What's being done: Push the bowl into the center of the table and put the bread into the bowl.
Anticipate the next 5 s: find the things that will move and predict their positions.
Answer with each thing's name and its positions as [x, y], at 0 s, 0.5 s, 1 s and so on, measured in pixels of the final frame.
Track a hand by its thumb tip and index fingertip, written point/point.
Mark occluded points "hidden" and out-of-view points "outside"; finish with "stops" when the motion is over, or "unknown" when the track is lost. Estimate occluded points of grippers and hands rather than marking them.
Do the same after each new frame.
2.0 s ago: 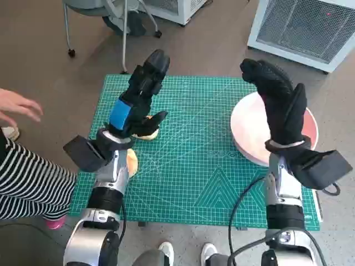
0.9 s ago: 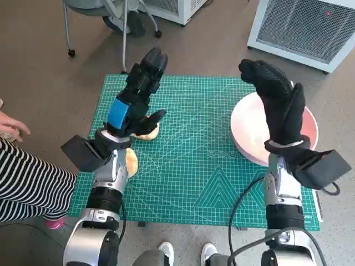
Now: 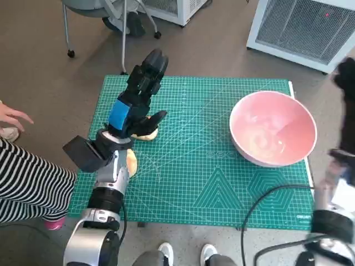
pink bowl: [273, 129] [273, 129] [273, 129] [273, 129] [266, 130] [252, 131] [236, 131] [222, 131] [209, 131] stops
left robot hand: [165, 112]/[165, 57] [164, 111]/[163, 57] [162, 110]/[161, 55] [160, 110]/[159, 55] [158, 111]/[157, 55] [156, 111]/[154, 57] [156, 112]/[154, 58] [156, 112]/[154, 58] [156, 112]/[154, 58] [155, 112]/[153, 58] [166, 112]/[165, 55]
right robot hand: [354, 89]/[341, 64] outside [354, 114]/[353, 102] [354, 110]/[347, 98] [346, 103]/[327, 94] [330, 95]/[301, 90] [307, 90]/[280, 87] [293, 85]/[266, 82] [280, 79]/[252, 76] [297, 69]/[267, 64] [306, 73]/[260, 58]
human hand: [12, 129]/[33, 122] [10, 131]/[30, 125] [6, 128]/[18, 120] [2, 125]/[7, 117] [0, 124]/[4, 118] [0, 125]/[4, 120] [0, 127]/[6, 122] [1, 127]/[8, 122] stops

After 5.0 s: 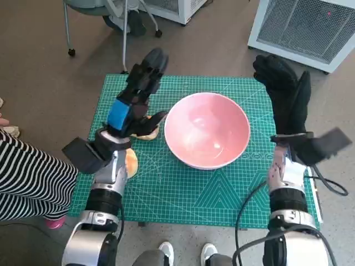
left robot hand: [166, 112]/[165, 55] [175, 116]/[177, 52] [176, 116]/[181, 50] [167, 115]/[172, 51] [143, 106]/[147, 49] [137, 119]/[148, 70] [134, 126]/[149, 83] [134, 131]/[150, 93] [135, 136]/[151, 103] [136, 141]/[153, 113] [137, 141]/[154, 117]
right robot hand: [306, 73]/[260, 58] [305, 84]/[252, 65] [297, 84]/[246, 68] [293, 83]/[243, 67] [293, 81]/[243, 63] [290, 81]/[239, 65] [290, 81]/[239, 64] [291, 81]/[240, 65] stops

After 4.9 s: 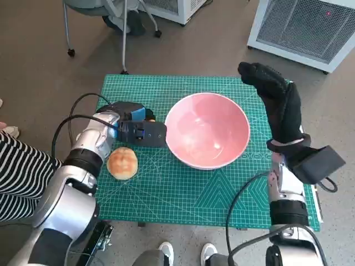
long striped bread: [139, 125] [140, 126] hidden [143, 101] [162, 79] [179, 100] [191, 115] [197, 126] [202, 135] [203, 138] [203, 138]
left robot hand: [136, 141]/[154, 117] [137, 140]/[154, 115] [136, 136]/[152, 111] [140, 116]/[155, 89] [157, 95]/[179, 65] [171, 114]/[196, 87] [180, 126]/[207, 105] [187, 135]/[214, 116] [189, 140]/[219, 119] [181, 136]/[216, 105] [153, 133]/[190, 91]
right robot hand: [292, 83]/[241, 66] [292, 83]/[242, 66] [293, 84]/[242, 67] [294, 85]/[243, 69] [294, 85]/[243, 69] [297, 85]/[244, 68] [298, 84]/[246, 68] [300, 86]/[248, 68] stops

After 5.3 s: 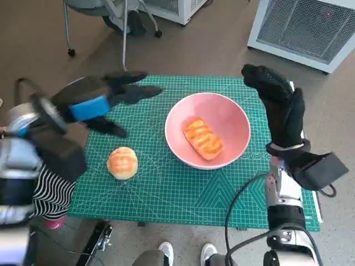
round bread bun: [123, 163] [123, 163] [123, 163] [123, 163] [123, 163] [121, 163] [120, 162] [121, 151] [124, 136] [139, 115] [173, 105]
left robot hand: [126, 135]/[161, 90] [103, 154]/[136, 110] [101, 172]/[136, 132] [110, 179]/[143, 142] [120, 182]/[151, 149] [119, 179]/[147, 156] [119, 175]/[145, 159] [120, 164]/[144, 150] [123, 150]/[148, 136] [137, 129]/[160, 117] [172, 120]/[194, 109]
human hand: [0, 135]/[6, 130] outside outside [0, 133]/[3, 129] [0, 133]/[4, 129] [0, 133]/[4, 128] [0, 133]/[5, 128] [0, 133]/[5, 128] [0, 132]/[5, 125] [3, 127]/[4, 115] [3, 130]/[3, 121]

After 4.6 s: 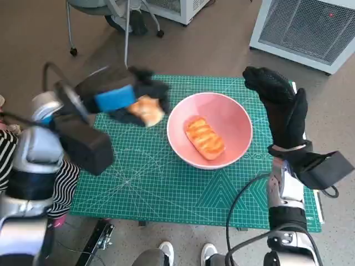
round bread bun: [146, 110] [180, 104] [199, 108] [200, 120] [208, 124] [217, 125] stops
left robot hand: [144, 125]/[167, 112] [179, 119]/[201, 108] [197, 121]/[220, 111] [197, 129]/[230, 107] [194, 119]/[222, 80] [192, 104]/[209, 46] [184, 98]/[189, 30] [183, 102]/[184, 33] [181, 106]/[180, 37] [180, 108]/[177, 41] [175, 107]/[171, 43]
right robot hand: [302, 89]/[246, 71] [305, 90]/[249, 71] [315, 95]/[258, 74] [322, 95]/[265, 72] [325, 90]/[266, 66] [327, 85]/[266, 60] [325, 78]/[259, 52] [325, 75]/[259, 50] [326, 72]/[259, 49] [320, 71]/[256, 50] [314, 70]/[252, 51]
human hand: [3, 127]/[4, 115] [3, 130]/[3, 123] [0, 132]/[4, 127] [0, 132]/[5, 128] [2, 131]/[6, 122] [5, 128]/[8, 114] [7, 127]/[10, 113] [8, 128]/[12, 117] [9, 129]/[13, 121] stops

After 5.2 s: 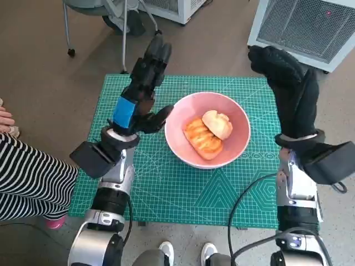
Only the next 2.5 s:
right robot hand: [312, 69]/[251, 51] [307, 70]/[249, 53] [304, 71]/[247, 54] [305, 71]/[247, 55] [306, 71]/[247, 54] [308, 71]/[247, 54]
human hand: [9, 130]/[14, 122] [11, 134]/[17, 126] [11, 136]/[18, 129] stops

